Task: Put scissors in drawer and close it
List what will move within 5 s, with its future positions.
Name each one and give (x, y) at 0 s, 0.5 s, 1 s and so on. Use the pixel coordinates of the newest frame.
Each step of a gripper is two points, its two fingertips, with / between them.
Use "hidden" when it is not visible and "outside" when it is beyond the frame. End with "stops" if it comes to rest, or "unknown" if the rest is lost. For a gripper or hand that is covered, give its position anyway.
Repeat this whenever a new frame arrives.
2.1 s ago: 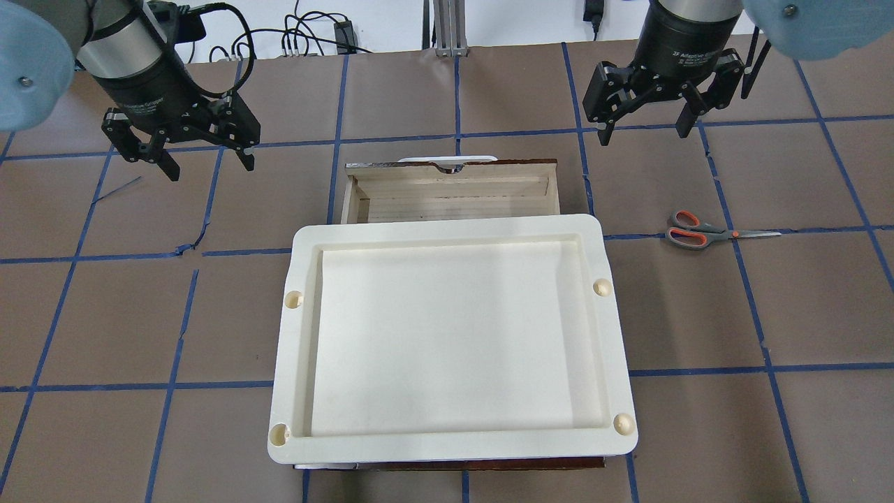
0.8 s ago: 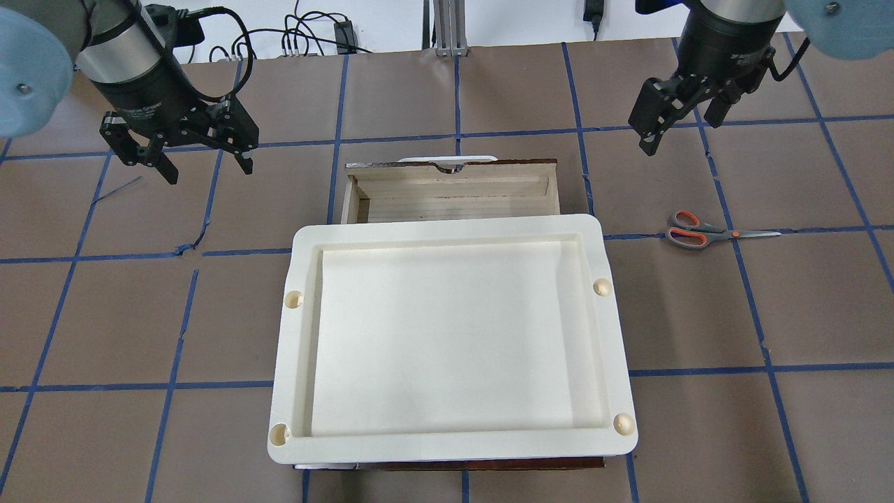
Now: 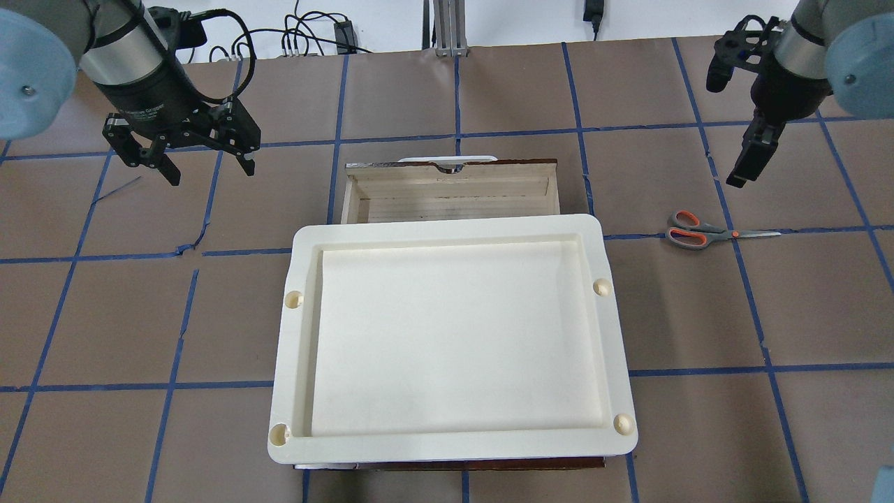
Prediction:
orange and grey scissors: (715, 232) (715, 232) (715, 232) (715, 232) (715, 232) (715, 232) (716, 232) (718, 233) (725, 196) (697, 143) (608, 151)
robot's right gripper: (735, 181)/(752, 139) (733, 220)/(731, 174) (741, 239)/(727, 195) (732, 253)/(718, 210) (731, 255)/(715, 212) (730, 254)/(715, 215) (726, 245)/(717, 222) (726, 239)/(720, 223) (735, 203)/(731, 185) (704, 155)/(706, 136) (590, 140)/(592, 119)

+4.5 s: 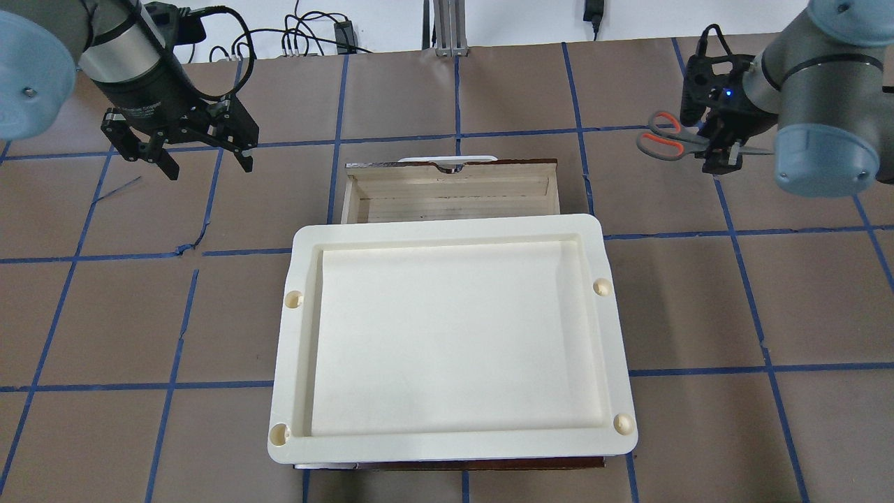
orange and grey scissors: (696, 141) (604, 151) (513, 161) (457, 174) (442, 190) (440, 199) (442, 203) (440, 208) (439, 215) (443, 220) (445, 223)
robot's right gripper: (701, 154)/(703, 134) (586, 141)/(587, 120) (503, 181)/(501, 161) (466, 189)/(464, 169) (451, 205)/(450, 185) (451, 211)/(450, 193) (454, 218)/(455, 200) (448, 222)/(449, 203) (451, 233)/(451, 215) (453, 239)/(454, 221) (454, 241)/(455, 223)

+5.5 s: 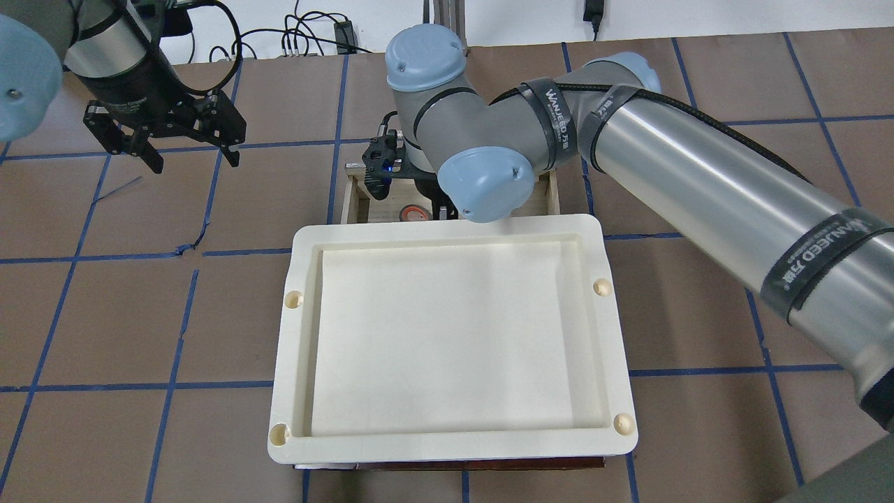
robot's left gripper: (164, 167)/(234, 160) (165, 146)/(234, 140) (203, 129)/(264, 122) (247, 125)/(299, 112) (285, 144)/(336, 129) (324, 163)/(372, 145) (324, 159)/(372, 141) (325, 163)/(373, 146) (322, 167)/(370, 151) (319, 173)/(368, 157) (318, 181)/(367, 163)
robot's right gripper: (452, 242)/(454, 208) (452, 212)/(456, 167) (523, 138)/(538, 91) (609, 124)/(651, 83) (623, 139)/(693, 119) (621, 132)/(694, 119) (619, 132)/(693, 122) (614, 133)/(690, 129) (612, 133)/(688, 130) (615, 134)/(691, 130) (617, 139)/(694, 134)

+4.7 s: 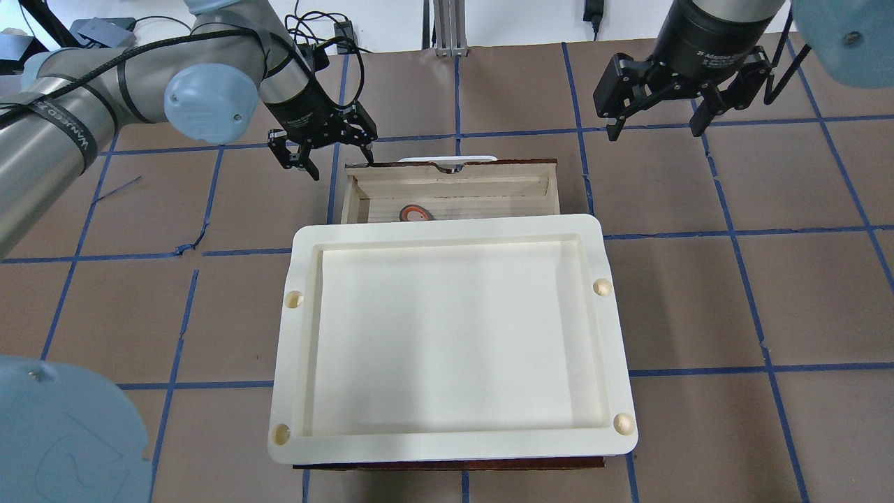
wooden drawer with white handle: (451, 204) (447, 208) (444, 215) (443, 226) (445, 238) (445, 250) hidden hidden hidden hidden hidden
robot's left gripper: (319, 176)/(368, 159) (317, 184)/(367, 166) (316, 197)/(367, 180) (314, 207)/(366, 190) (310, 221)/(364, 203) (312, 236)/(366, 217) (312, 251)/(367, 231) (315, 269)/(371, 249) (315, 274)/(371, 254) (318, 229)/(371, 209) (279, 154)/(334, 140)
robot's right gripper: (615, 135)/(691, 131) (617, 139)/(694, 135) (618, 138)/(695, 134) (619, 139)/(696, 135) (618, 151)/(696, 146) stops

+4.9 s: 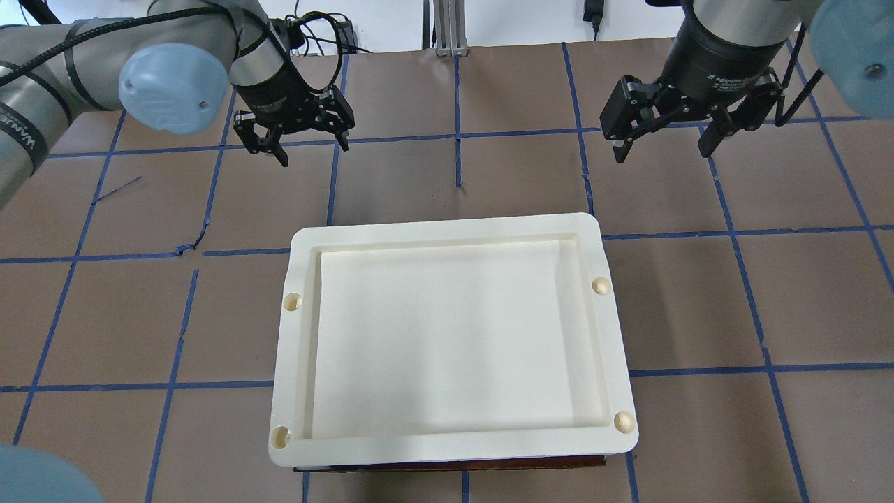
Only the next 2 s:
robot's left gripper: (288, 162)/(342, 146) (198, 120)/(259, 109) (188, 121)/(252, 110) (195, 129)/(259, 117) (200, 135)/(263, 124)
robot's right gripper: (622, 155)/(700, 151) (622, 155)/(700, 151) (622, 155)/(700, 151) (623, 152)/(702, 148) (623, 133)/(703, 129)

